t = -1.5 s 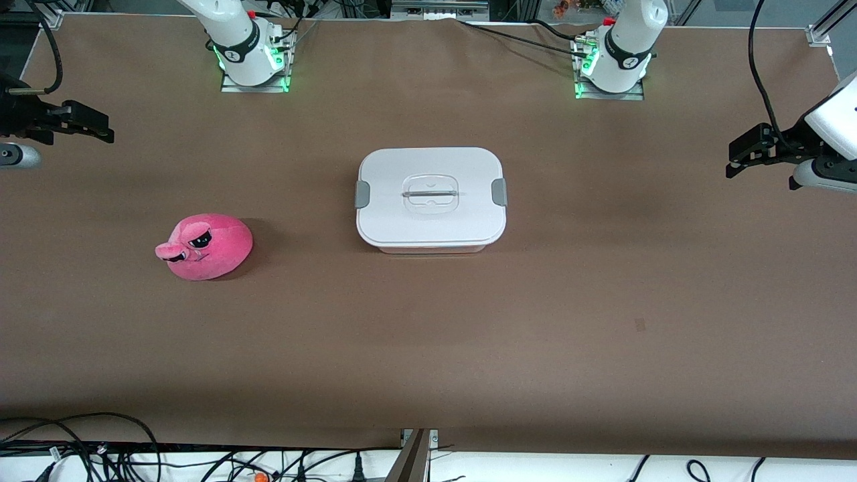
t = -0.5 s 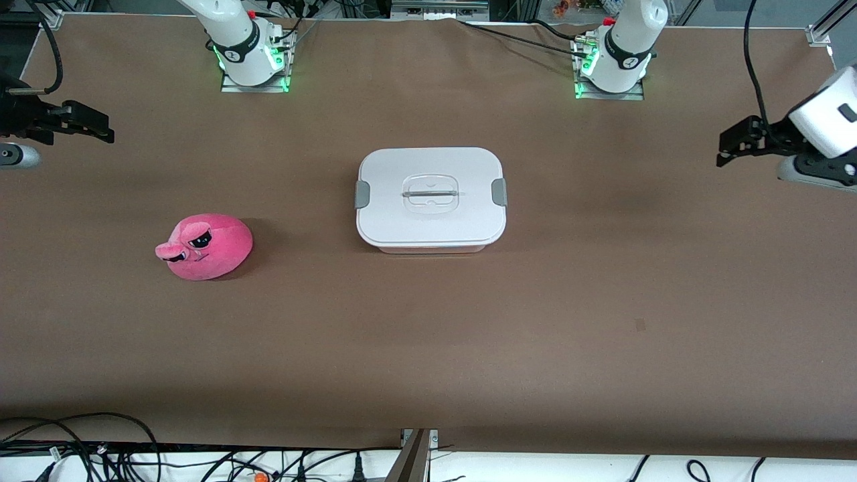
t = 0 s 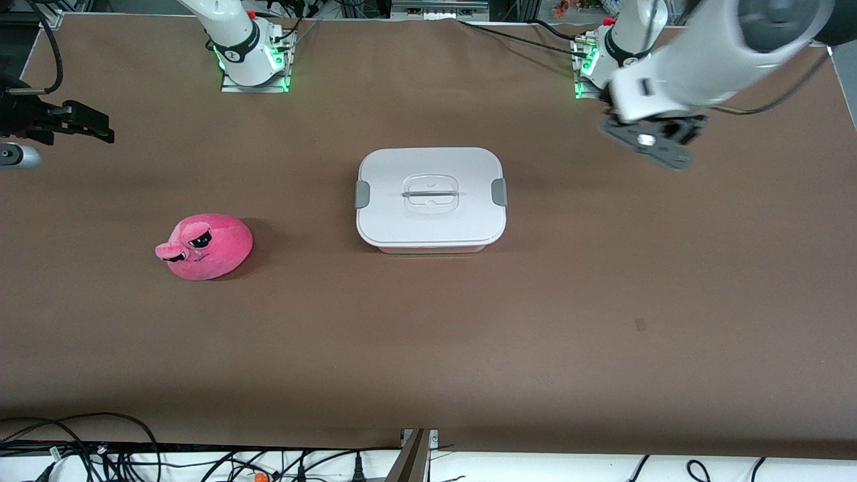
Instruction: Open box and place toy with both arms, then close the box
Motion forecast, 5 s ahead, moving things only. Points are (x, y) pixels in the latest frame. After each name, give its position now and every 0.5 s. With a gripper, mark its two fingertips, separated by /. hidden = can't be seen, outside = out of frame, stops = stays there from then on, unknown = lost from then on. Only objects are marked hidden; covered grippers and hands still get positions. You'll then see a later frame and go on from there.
white box lid: (430, 197) (430, 197) (430, 197) (430, 197) (430, 197) (431, 192) (502, 163) (630, 178) (708, 188) (727, 190) (728, 192)
robot's left gripper: (607, 111)/(653, 136) (476, 124)/(503, 156) (433, 147)/(450, 185) (424, 171)/(432, 205) (426, 185)/(428, 194) (424, 184)/(424, 187) (482, 149)/(483, 152) (628, 169)/(630, 172) (724, 184)/(726, 187) stops
robot's right gripper: (54, 139)/(110, 138) (54, 139)/(110, 138) (54, 139)/(110, 138) (54, 139)/(110, 138) (54, 139)/(110, 138) (54, 140)/(110, 138) (54, 140)/(110, 138) (86, 175)/(138, 172) (136, 234)/(178, 221) (150, 238)/(184, 216) (152, 244)/(184, 220)

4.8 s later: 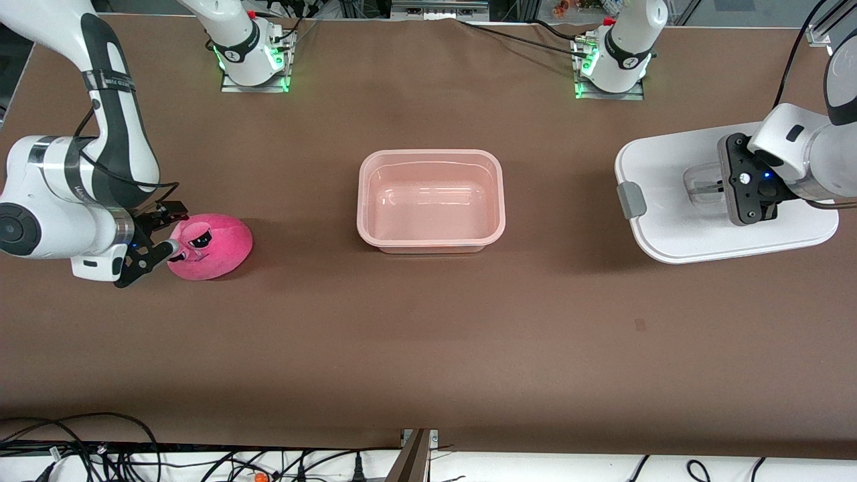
white box lid: (727, 191) (729, 192) (730, 193) (732, 194) (733, 194) (735, 194) (735, 194) (735, 193) (734, 192) (708, 183) (598, 163)
pink plush toy: (208, 246) (213, 244) (218, 242) (232, 233) (290, 199) (329, 189) (347, 191) (377, 186) (413, 199) (424, 204) (424, 204)
robot's left gripper: (722, 186)/(723, 189) (724, 188)/(724, 192) (726, 188)/(726, 192) (728, 188)/(728, 192) (729, 188)/(730, 192) (731, 188)/(732, 192) (733, 188)/(733, 192) (732, 187)/(733, 191) (732, 186)/(732, 190) (714, 178)/(714, 181) (592, 155)/(592, 159)
robot's right gripper: (150, 240)/(182, 217) (163, 250)/(192, 229) (192, 244)/(200, 238) (208, 226)/(211, 223) (274, 187)/(277, 183) (328, 172)/(329, 168) (348, 179)/(350, 175) (387, 182)/(394, 166) (393, 161)/(419, 129) (270, 202)/(315, 177) (143, 224)/(192, 212)

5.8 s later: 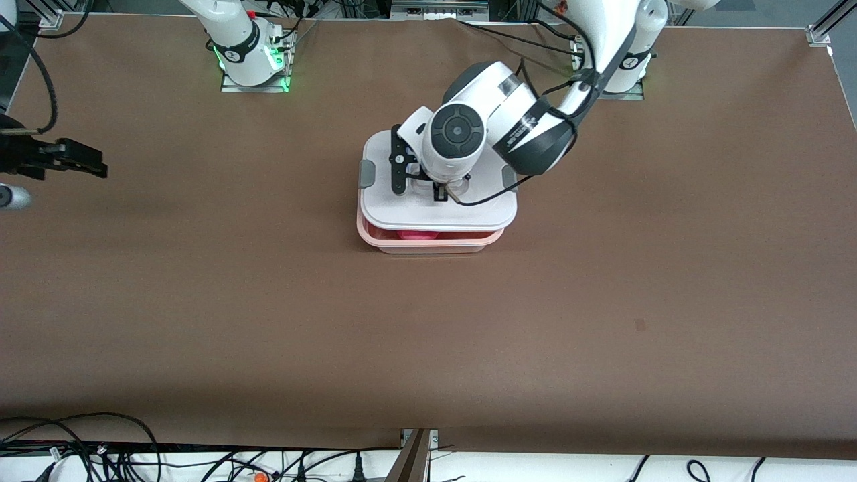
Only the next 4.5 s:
white box lid: (438, 179) (435, 186) (431, 192) stops
robot's left gripper: (436, 175)/(436, 178) (426, 186)/(426, 189) (426, 188)/(426, 191) (426, 190)/(426, 193) (426, 192)/(426, 195) (426, 193)/(426, 196) (425, 192)/(425, 201) (439, 160)/(452, 197) (534, 155)/(575, 184) (667, 151)/(727, 167)
robot's right gripper: (45, 173)/(102, 172) (16, 149)/(75, 152) (20, 150)/(79, 153) (25, 151)/(84, 153) (28, 151)/(85, 153) (31, 151)/(88, 153) stops

